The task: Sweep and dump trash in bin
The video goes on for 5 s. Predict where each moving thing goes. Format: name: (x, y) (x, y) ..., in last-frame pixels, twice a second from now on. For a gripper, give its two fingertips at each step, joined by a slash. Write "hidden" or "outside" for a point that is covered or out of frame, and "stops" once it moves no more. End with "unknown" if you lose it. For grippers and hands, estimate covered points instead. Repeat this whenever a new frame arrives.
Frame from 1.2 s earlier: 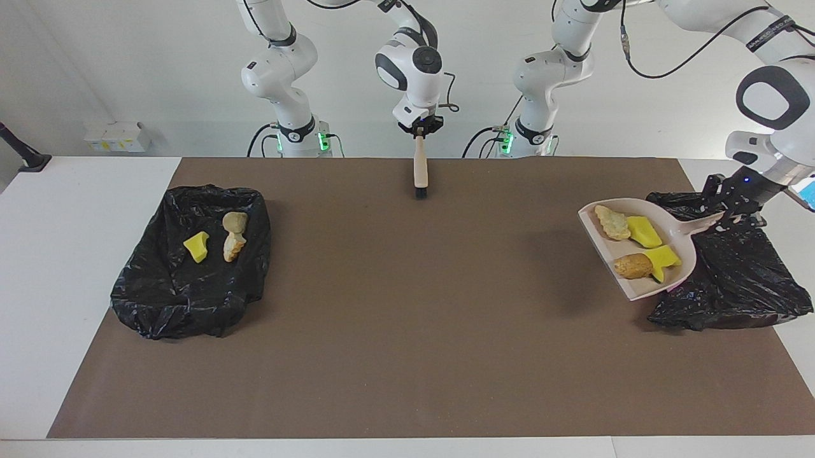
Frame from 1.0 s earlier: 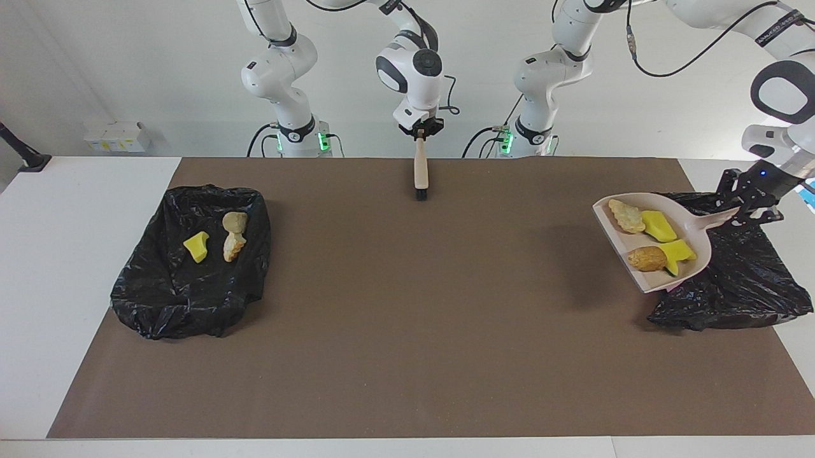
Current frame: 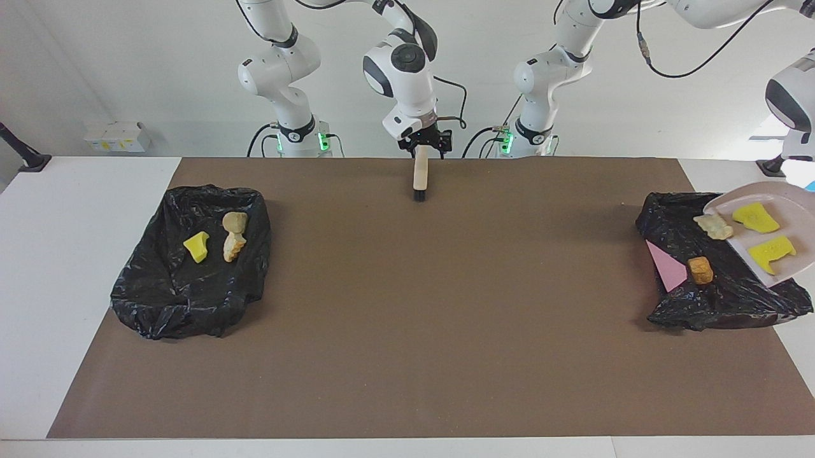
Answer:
pale pink dustpan: (769, 230) (769, 218) (752, 217) (677, 239) (597, 260) (537, 268) (474, 280) (450, 282) (424, 282) stops
pale bread piece: (713, 225) (701, 237) (694, 243) stops
yellow sponge chunk: (756, 218) (742, 230) (733, 237) hidden (733, 237) stops
L-shaped yellow sponge piece: (772, 253) (760, 260) (754, 263) stops
robot's left gripper: outside outside (791, 157)/(805, 166) (676, 188)/(691, 194) (591, 196)/(606, 199) (517, 198)/(531, 200) (455, 234)/(467, 236) (425, 231)/(437, 232) (450, 244)/(483, 243) (521, 266)/(556, 261) (595, 253)/(633, 251)
robot's right gripper: (413, 158)/(440, 160) (369, 179)/(403, 183) (292, 176)/(333, 180) (240, 151)/(283, 160) (213, 153)/(255, 165) (212, 154)/(254, 166) (213, 154)/(255, 166) (191, 153)/(238, 158) (184, 148)/(232, 151) stops

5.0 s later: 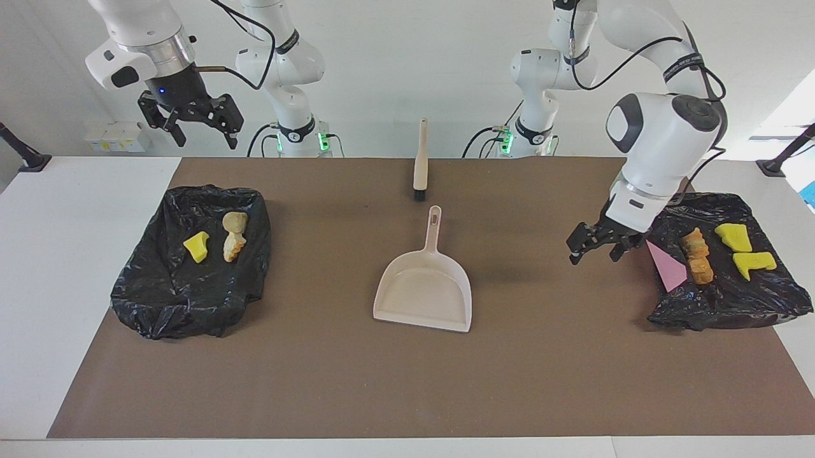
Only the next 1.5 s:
robot's left gripper: (595, 253)/(633, 251) (625, 235)/(666, 236) (627, 200)/(671, 201) (624, 181)/(668, 182)

